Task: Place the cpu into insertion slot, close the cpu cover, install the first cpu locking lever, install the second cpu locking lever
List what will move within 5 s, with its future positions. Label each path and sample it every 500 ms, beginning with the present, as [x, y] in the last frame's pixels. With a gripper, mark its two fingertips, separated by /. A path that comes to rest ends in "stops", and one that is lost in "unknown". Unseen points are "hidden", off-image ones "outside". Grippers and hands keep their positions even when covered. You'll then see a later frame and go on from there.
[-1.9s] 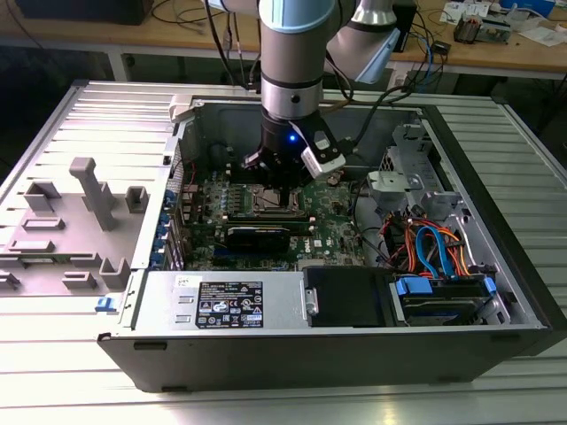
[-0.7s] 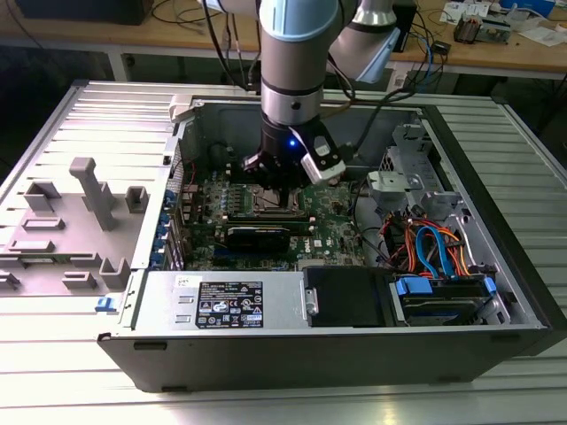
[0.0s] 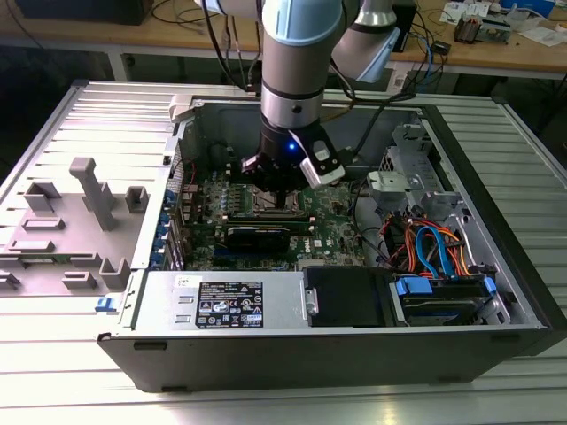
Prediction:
gripper: [280, 204]/[280, 204] [275, 206]/[275, 206] [271, 207]/[271, 208] [269, 210]/[269, 210] [267, 211]/[267, 211] [268, 208]/[267, 208] [270, 208]/[269, 208] [270, 206]/[269, 206] [269, 204]/[268, 204] [264, 206]/[264, 206] [264, 207]/[264, 207]

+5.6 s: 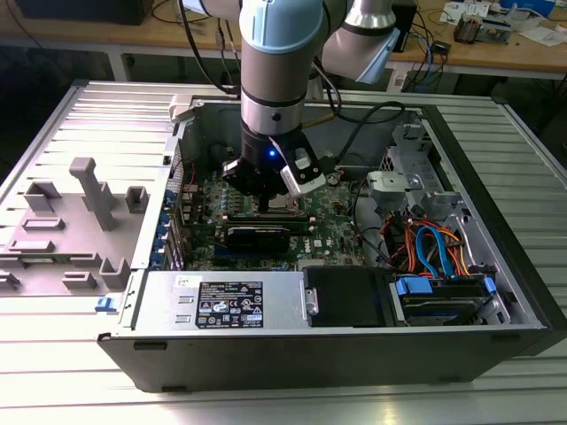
gripper: [264, 207]/[264, 207] [264, 207]/[264, 207] [264, 207]/[264, 207] [264, 207]/[264, 207] [263, 208]/[263, 208] [261, 210]/[260, 210] [258, 213]/[258, 213] [257, 214]/[256, 214] [252, 215]/[252, 215] stops

